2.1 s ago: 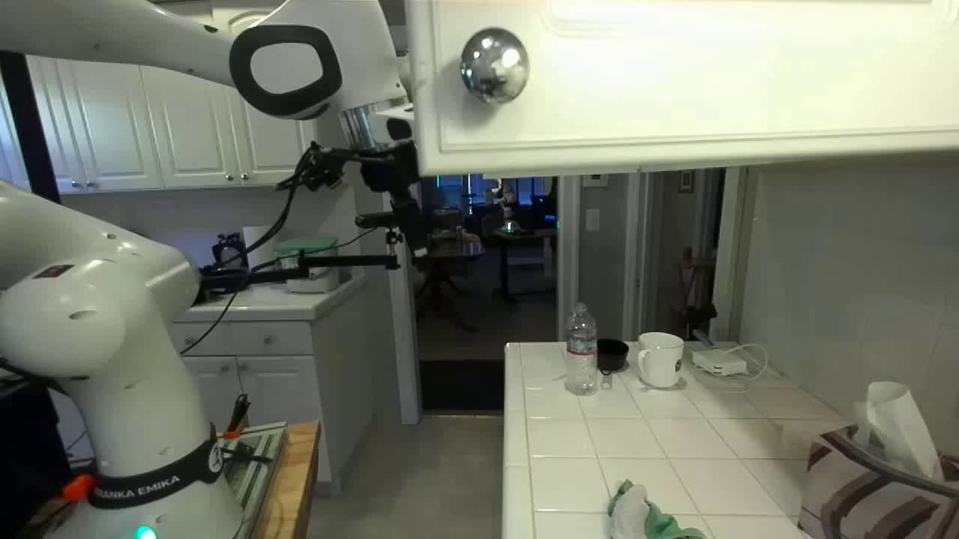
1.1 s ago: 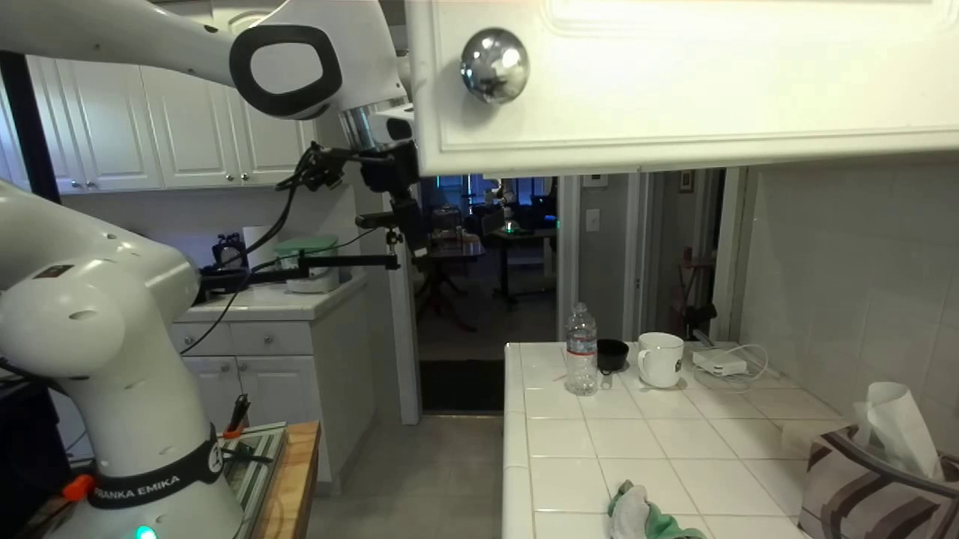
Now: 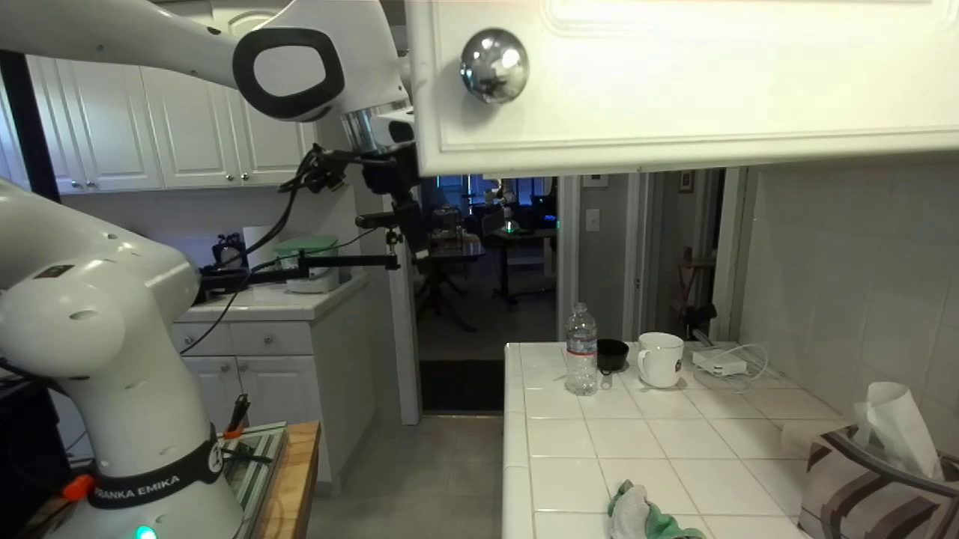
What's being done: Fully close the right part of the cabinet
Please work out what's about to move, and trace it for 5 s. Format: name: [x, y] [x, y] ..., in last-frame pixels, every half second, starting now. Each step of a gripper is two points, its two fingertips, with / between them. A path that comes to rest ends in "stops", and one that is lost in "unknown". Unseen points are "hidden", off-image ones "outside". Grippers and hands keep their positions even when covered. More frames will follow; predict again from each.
gripper: [428, 271]/[420, 252] [451, 278]/[441, 259] [473, 267]/[457, 253] [532, 214]/[507, 227] [545, 201]/[520, 245] [581, 200]/[557, 276] [582, 189]/[561, 279] [541, 153]/[529, 264] [515, 86]/[498, 198] [527, 101]/[501, 219] [515, 98]/[480, 222]

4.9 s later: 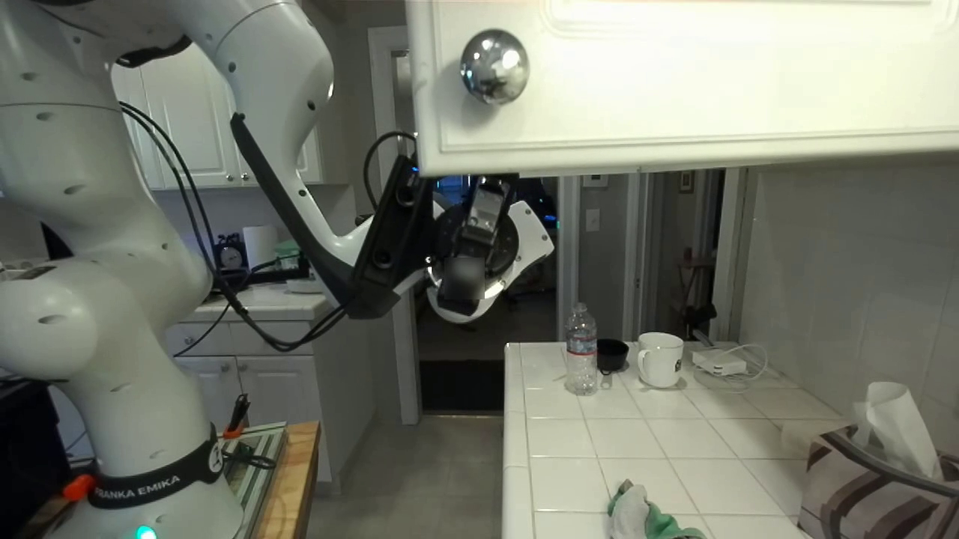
white cabinet door with chrome knob: [682, 82] [682, 82] [682, 81] [682, 81] [683, 82] [691, 82] [704, 82] [714, 82] [724, 82] [724, 82] [703, 82]
gripper: [518, 102]/[484, 225] [513, 56]/[481, 173] [514, 51]/[484, 166] [505, 42]/[469, 162] [495, 21]/[466, 134] [509, 44]/[508, 123] [514, 85]/[525, 146] [521, 94]/[532, 151] [524, 106]/[536, 159] [497, 142]/[515, 182] [487, 141]/[511, 189]

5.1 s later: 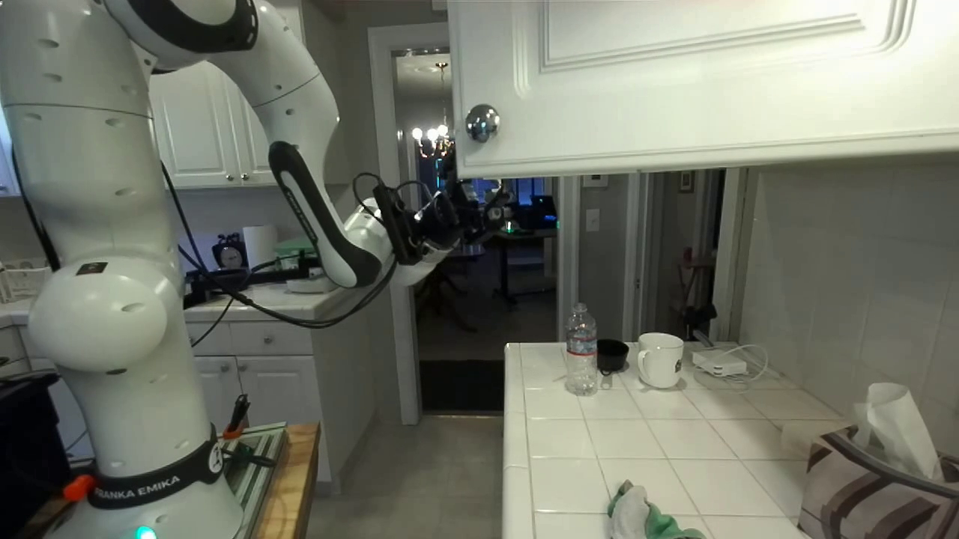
gripper: [480, 142]/[505, 191] [429, 140]/[458, 199] [400, 121]/[418, 197] [408, 81]/[398, 169] [434, 94]/[427, 164] [396, 117]/[396, 192] [378, 129]/[379, 207] [389, 109]/[393, 187] [395, 121]/[396, 206] [395, 135]/[391, 234] [402, 114]/[401, 218]

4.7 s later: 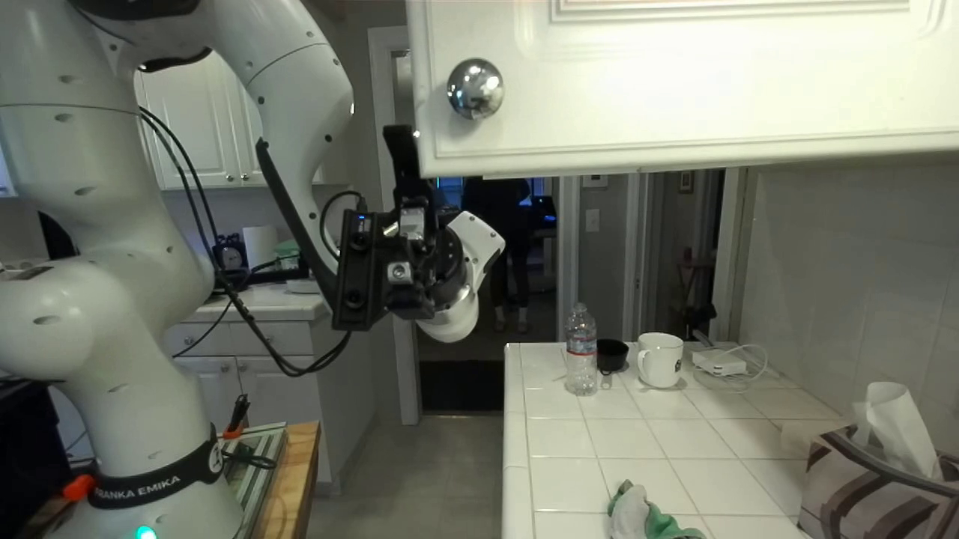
white cabinet door with chrome knob: [682, 82] [682, 82] [681, 82] [680, 82] [680, 82] [680, 82] [683, 82] [692, 82] [697, 82] [702, 82] [706, 82]
gripper: [397, 129]/[394, 232] [407, 107]/[407, 210] [422, 84]/[430, 183] [417, 73]/[425, 175] [410, 66]/[416, 172] [413, 32]/[425, 132] [448, 34]/[474, 116] [474, 75]/[506, 142] [483, 76]/[514, 139] [492, 83]/[521, 141] [499, 105]/[526, 160]

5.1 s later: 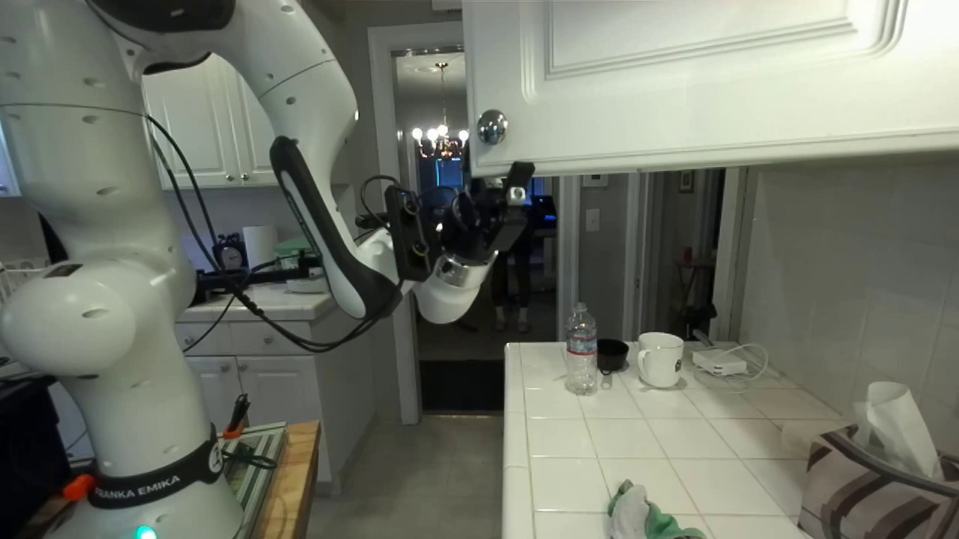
white cabinet door with chrome knob: [707, 82] [714, 82] [721, 82] [724, 82] [726, 82] [729, 82] [731, 82] [733, 82] [738, 82] [751, 81] [768, 81]
gripper: [500, 106]/[526, 160] [507, 103]/[532, 152] [511, 108]/[535, 153] [513, 107]/[535, 149] [516, 109]/[533, 149] [515, 137]/[533, 175] [519, 136]/[537, 174] [535, 119]/[554, 161] [545, 118]/[565, 163] [575, 118]/[591, 166] [603, 120]/[617, 168]

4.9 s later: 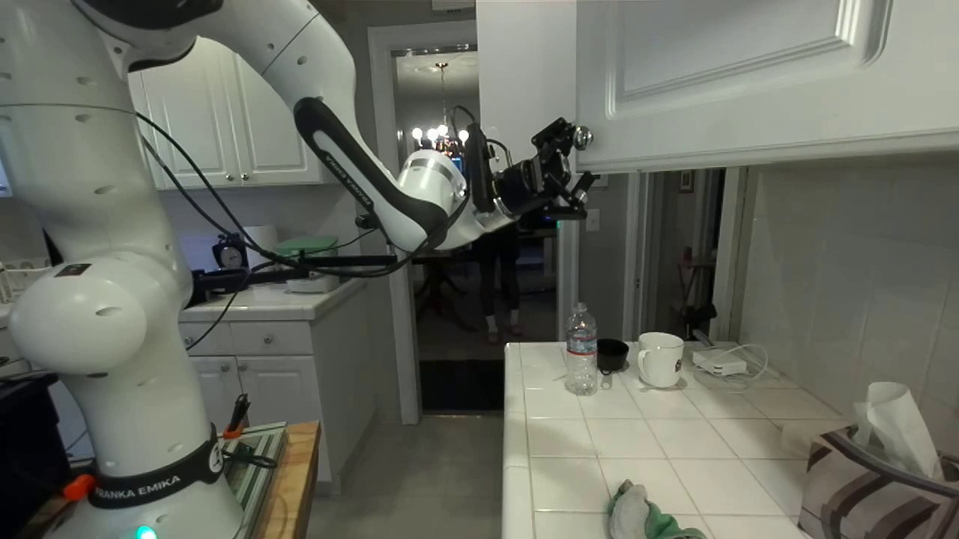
white cabinet door with chrome knob: [764, 81] [778, 81] stops
gripper: [599, 119]/[612, 168] [597, 129]/[614, 170] [580, 136]/[597, 171] [561, 191]/[564, 236] [524, 201]/[508, 254] [508, 248]/[468, 300] [485, 274]/[439, 308] [499, 160]/[465, 204] [535, 32]/[512, 101] [536, 62]/[514, 120] [563, 102]/[545, 134]

